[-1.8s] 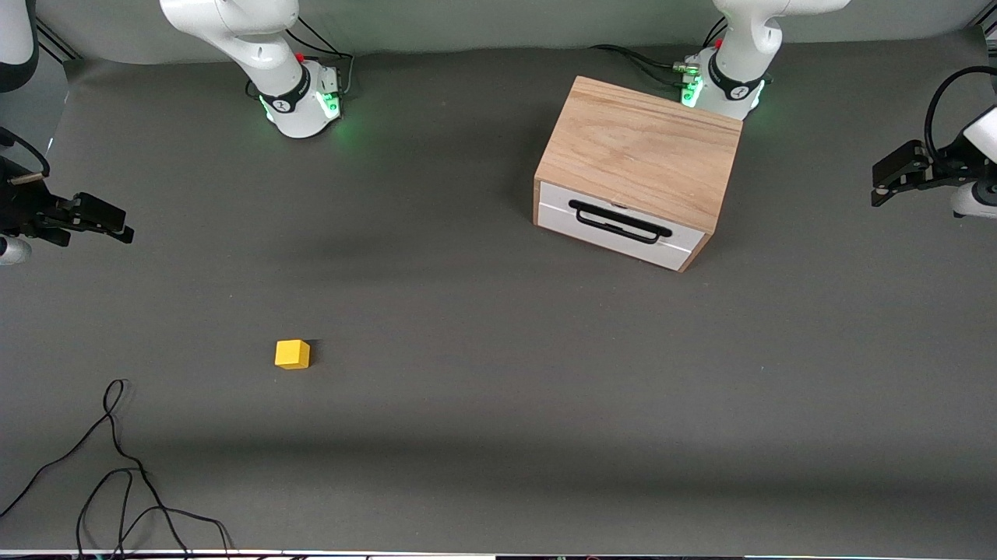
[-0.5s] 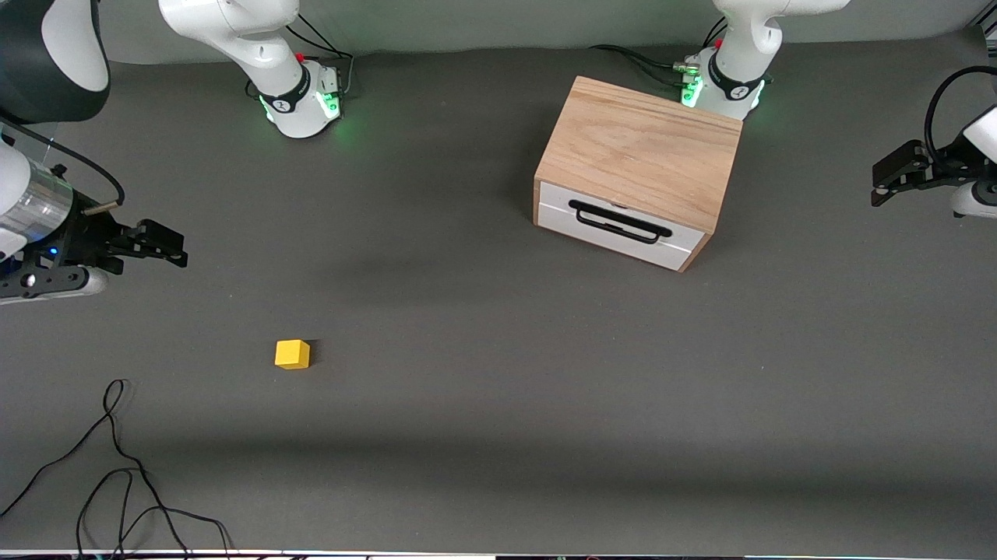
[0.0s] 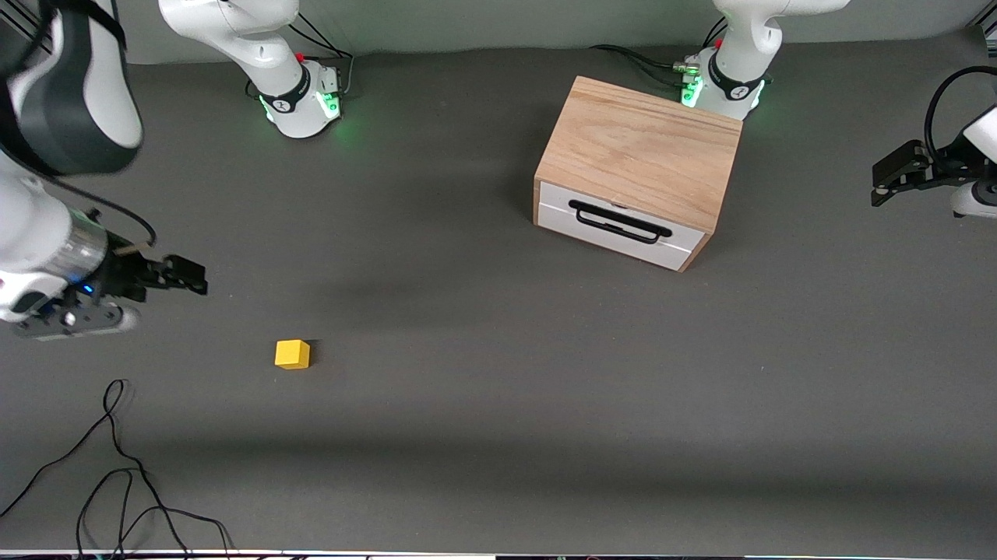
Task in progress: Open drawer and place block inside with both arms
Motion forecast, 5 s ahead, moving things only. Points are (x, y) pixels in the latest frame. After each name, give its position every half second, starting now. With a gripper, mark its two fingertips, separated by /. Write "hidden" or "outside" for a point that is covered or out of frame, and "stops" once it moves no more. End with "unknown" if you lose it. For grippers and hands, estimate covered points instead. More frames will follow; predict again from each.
yellow block: (293, 355) (293, 355) (293, 355) (293, 355) (293, 355) (293, 355) (294, 355) (277, 343) (222, 292) (174, 252) (152, 240)
robot's right gripper: (146, 295)/(203, 289) (208, 340)/(257, 334) (246, 356)/(289, 352) (264, 352)/(304, 350) (279, 357)/(318, 356) (278, 359)/(315, 358) (286, 361)/(309, 361) (266, 349)/(291, 348) (207, 300)/(237, 297) (157, 253)/(189, 252) (137, 246)/(169, 246)

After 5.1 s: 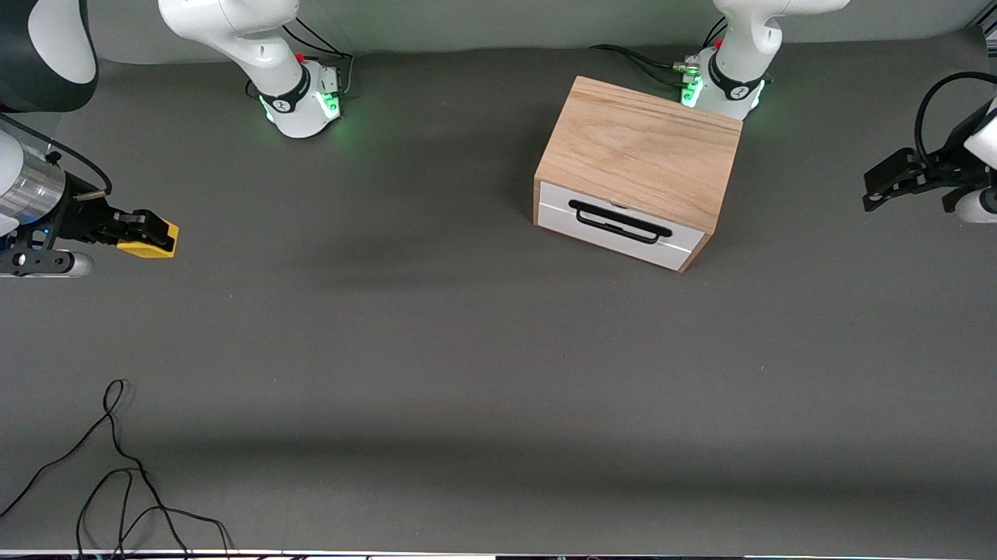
robot's left gripper: (868, 205)/(942, 205) (809, 223)/(861, 193) (724, 262)/(751, 212) (670, 284)/(696, 238) (623, 278)/(646, 235) (609, 267)/(633, 228) (605, 257)/(627, 219) (603, 261)/(624, 223) (598, 270)/(618, 232) (591, 284)/(612, 245) (585, 301)/(605, 261)

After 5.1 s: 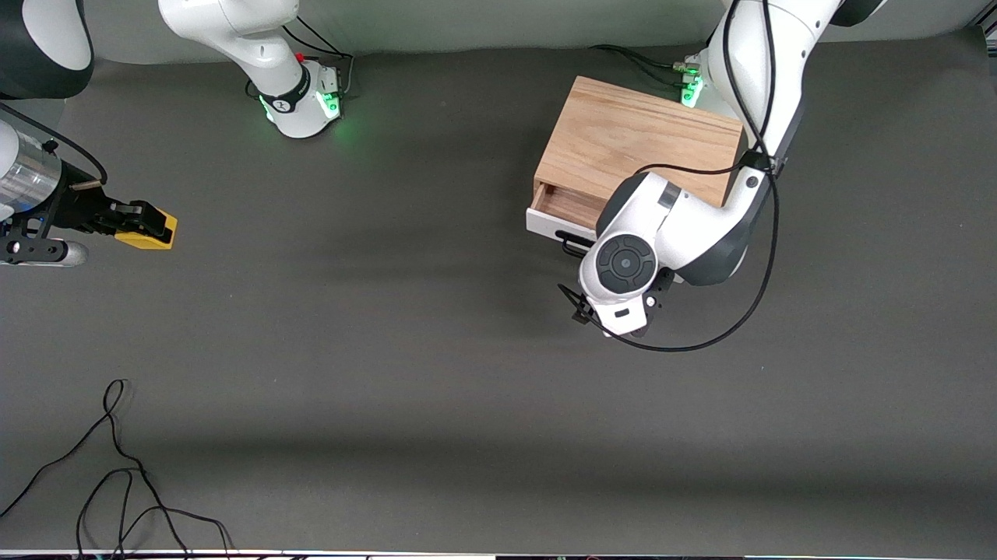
yellow block: (150, 232) (151, 232) (151, 232) (151, 232) (151, 232) (151, 232) (152, 232) (152, 232) (195, 230) (294, 225) (394, 215)
white-fronted drawer with black handle: (620, 222) (620, 222) (620, 222) (618, 229) (615, 237) (613, 242) stops
robot's left gripper: (584, 306)/(605, 265) (588, 310)/(608, 268) (596, 299)/(616, 258) (598, 308)/(618, 267) (598, 318)/(618, 278) (592, 339)/(613, 298) (596, 357)/(618, 313) (672, 327)/(699, 278) (752, 283)/(793, 237) (814, 260)/(881, 236) (815, 237)/(886, 223)
robot's right gripper: (137, 237)/(167, 238) (138, 237)/(169, 237) (139, 236)/(170, 237) (139, 236)/(170, 237) (139, 236)/(169, 237) (139, 236)/(169, 237) (139, 236)/(169, 237) (140, 236)/(171, 237) (170, 235)/(201, 237) (274, 231)/(305, 234) (422, 216)/(452, 223)

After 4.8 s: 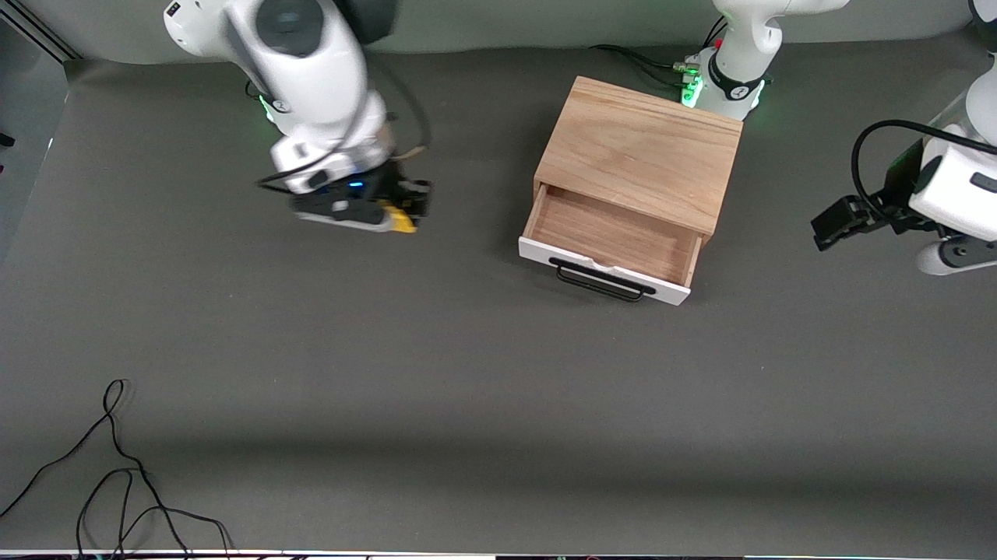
yellow block: (394, 215) hidden (562, 204) hidden hidden hidden hidden (562, 233) stops
robot's left gripper: (822, 244)/(892, 228) (808, 230)/(879, 217) (829, 234)/(899, 218) (851, 233)/(925, 226) (875, 208)/(954, 213) (882, 205)/(962, 212) (876, 201)/(954, 208) (871, 196)/(948, 203) (866, 183)/(940, 189) stops
robot's right gripper: (383, 216)/(414, 222) (485, 219)/(514, 226) (545, 203)/(572, 211) (548, 218)/(574, 226) (549, 228)/(574, 236) (549, 232)/(573, 240) (548, 234)/(575, 243) (542, 222)/(586, 236) (480, 194)/(531, 213) (286, 201)/(343, 212) (116, 226)/(174, 226)

